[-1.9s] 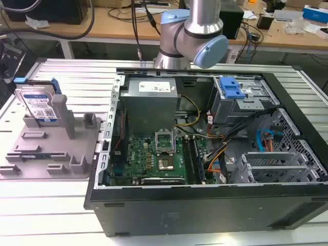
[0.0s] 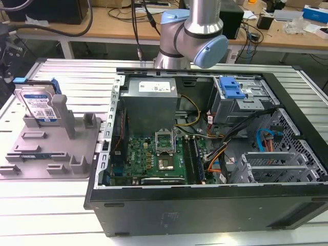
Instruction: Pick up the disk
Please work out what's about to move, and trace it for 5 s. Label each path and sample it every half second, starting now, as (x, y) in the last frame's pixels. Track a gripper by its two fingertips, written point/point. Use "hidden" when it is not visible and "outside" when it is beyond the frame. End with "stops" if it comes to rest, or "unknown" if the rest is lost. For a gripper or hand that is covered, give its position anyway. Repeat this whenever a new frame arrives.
black two-finger gripper: (13, 92)/(22, 84) (14, 92)/(19, 84) (15, 91)/(16, 84) (16, 90)/(14, 84) (19, 89)/(11, 86) (20, 88)/(10, 87) (20, 88)/(10, 87) (20, 88)/(11, 86) (19, 88)/(12, 85) (18, 88)/(13, 83) (17, 87)/(14, 81)

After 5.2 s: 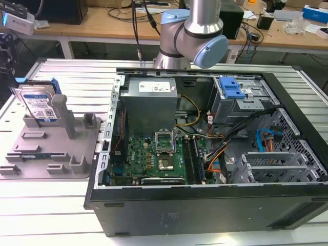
black two-finger gripper: (17, 87)/(14, 80) (17, 87)/(14, 80) (16, 88)/(16, 79) (14, 89)/(21, 77) (14, 87)/(25, 74) (15, 83)/(28, 69) (14, 81)/(28, 67) (13, 82)/(25, 67) stops

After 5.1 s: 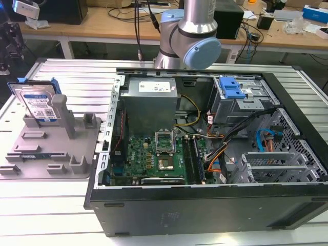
black two-finger gripper: (12, 83)/(25, 68) (13, 83)/(25, 69) (14, 85)/(25, 71) (16, 87)/(26, 73) (17, 89)/(26, 75) (17, 90)/(27, 76) (18, 91)/(27, 77) (19, 92)/(28, 79) (19, 93)/(28, 79) stops

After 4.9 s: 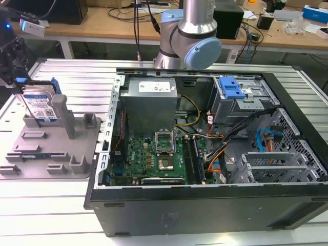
black two-finger gripper: (20, 94)/(29, 81) (21, 96)/(29, 83) (22, 96)/(29, 83) (22, 97)/(29, 83) (22, 97)/(30, 84) (22, 97)/(30, 84) (22, 97)/(30, 84) (22, 98)/(30, 85) (23, 98)/(29, 86) (23, 98)/(28, 88) (24, 97)/(28, 90)

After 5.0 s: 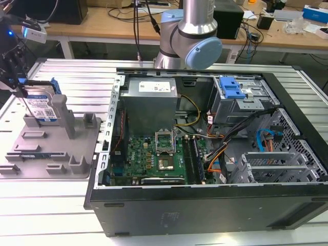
hard disk in blue caddy: (40, 104) (40, 104) (40, 102) (39, 100) (37, 97) (34, 91) (29, 82) (23, 71) (17, 60) (11, 49) (5, 37)
black two-finger gripper: (24, 97)/(28, 90) (24, 97)/(28, 90) (23, 96)/(27, 89) (21, 93)/(26, 86) (19, 90)/(24, 83) (16, 84)/(20, 76) (9, 73)/(14, 65) outside outside outside outside

